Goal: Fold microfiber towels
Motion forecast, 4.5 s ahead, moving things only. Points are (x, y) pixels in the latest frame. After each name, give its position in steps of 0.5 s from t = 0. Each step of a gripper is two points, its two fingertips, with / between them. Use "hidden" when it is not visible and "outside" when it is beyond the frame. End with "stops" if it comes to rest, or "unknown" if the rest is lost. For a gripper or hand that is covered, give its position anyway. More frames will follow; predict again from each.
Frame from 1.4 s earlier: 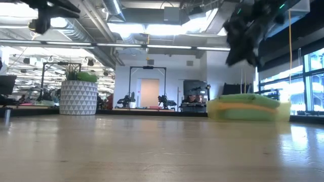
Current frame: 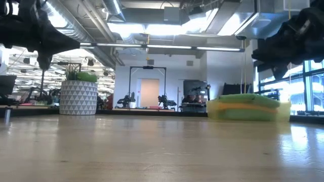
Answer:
robot's left gripper: (80, 46)/(80, 45) (81, 45)/(81, 44) outside (78, 35)/(77, 35) (77, 43)/(76, 42) (80, 46)/(79, 45) stops
robot's right gripper: (253, 54)/(251, 57) (252, 43)/(251, 46) (250, 47)/(249, 50) (258, 52)/(256, 55) (261, 51)/(258, 54) stops

